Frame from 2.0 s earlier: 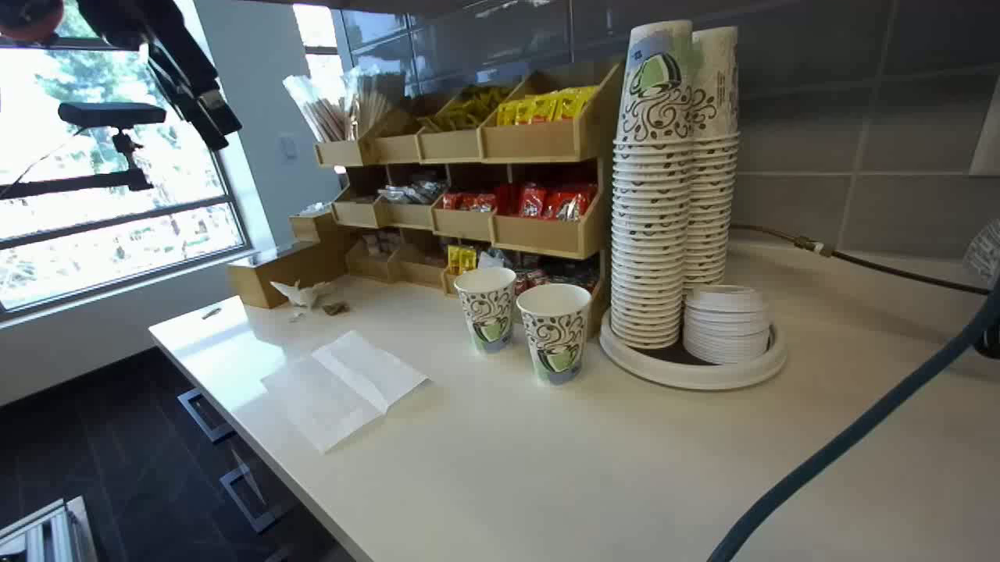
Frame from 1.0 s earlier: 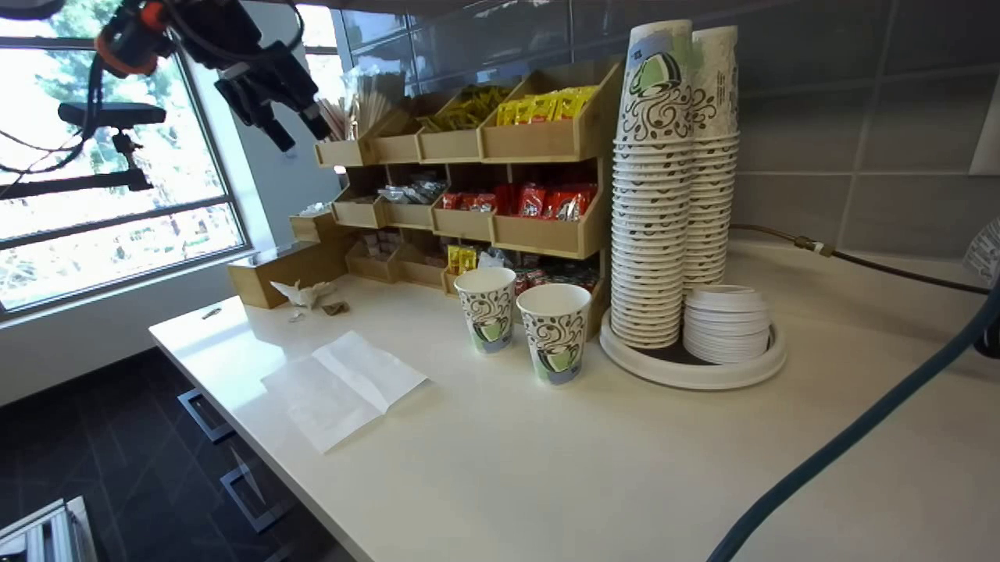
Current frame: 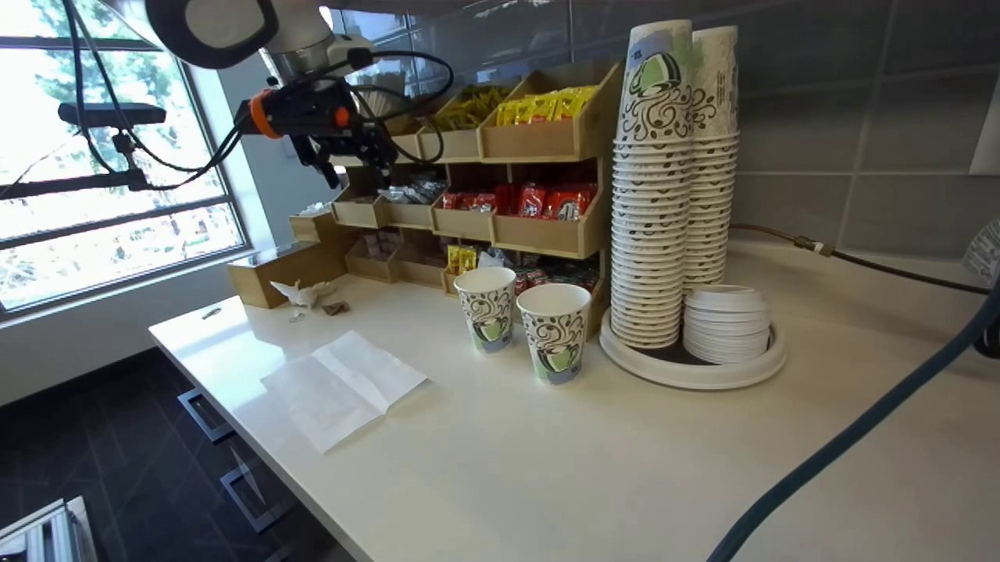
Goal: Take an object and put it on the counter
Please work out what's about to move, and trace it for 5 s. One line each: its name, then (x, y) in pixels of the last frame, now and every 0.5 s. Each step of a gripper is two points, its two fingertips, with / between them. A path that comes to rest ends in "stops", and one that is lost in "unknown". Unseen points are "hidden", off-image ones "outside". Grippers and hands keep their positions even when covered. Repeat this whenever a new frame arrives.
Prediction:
gripper: (387, 188)/(339, 187) (403, 185)/(356, 186) (425, 194)/(377, 195) (434, 194)/(388, 193) (448, 197)/(404, 196) (449, 199)/(428, 199) (462, 198)/(426, 198) (463, 201)/(435, 201) (455, 200)/(451, 200) stops

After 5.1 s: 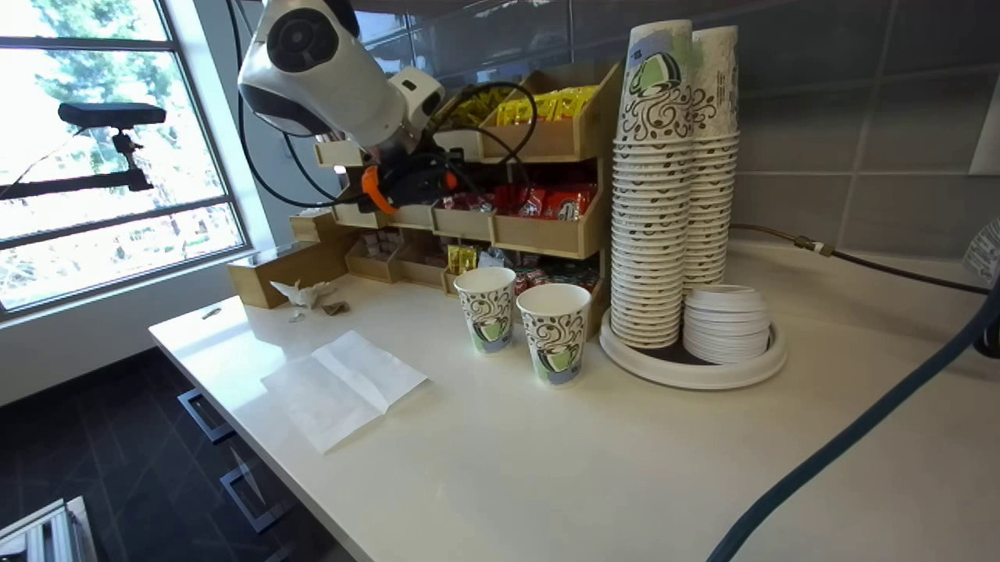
gripper: (452, 191)/(444, 192) (450, 189)/(441, 191) (455, 192)/(423, 199) (453, 195)/(435, 199) (447, 198)/(446, 198) (464, 196)/(440, 201) (470, 200)/(441, 206) (461, 203)/(454, 204) (458, 203)/(457, 203) (457, 204)/(457, 204) (451, 189)/(451, 189)

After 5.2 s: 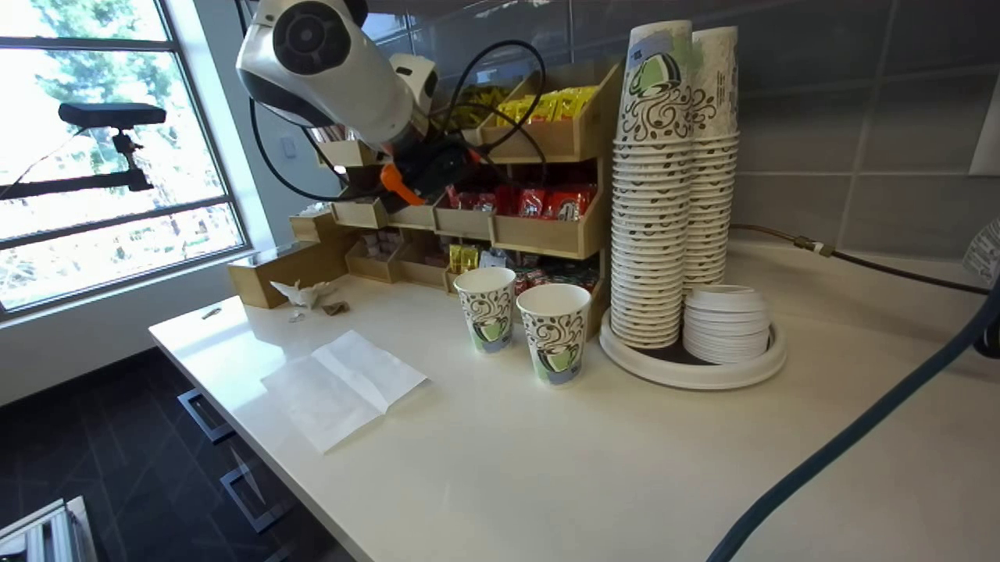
red sauce packet: (452, 192) (446, 193) (441, 195) (423, 210) (402, 227) (381, 245) (372, 265) (363, 289) (377, 314) (391, 337) (391, 337)
gripper: (448, 179)/(447, 179) (445, 179)/(444, 180) (437, 195)/(436, 195) (420, 189)/(420, 189) (397, 209)/(396, 209) (379, 232)/(379, 232) (375, 251)/(375, 251) (369, 280)/(368, 280) (375, 291)/(355, 285) (391, 271)/(347, 263) (389, 261)/(341, 254)

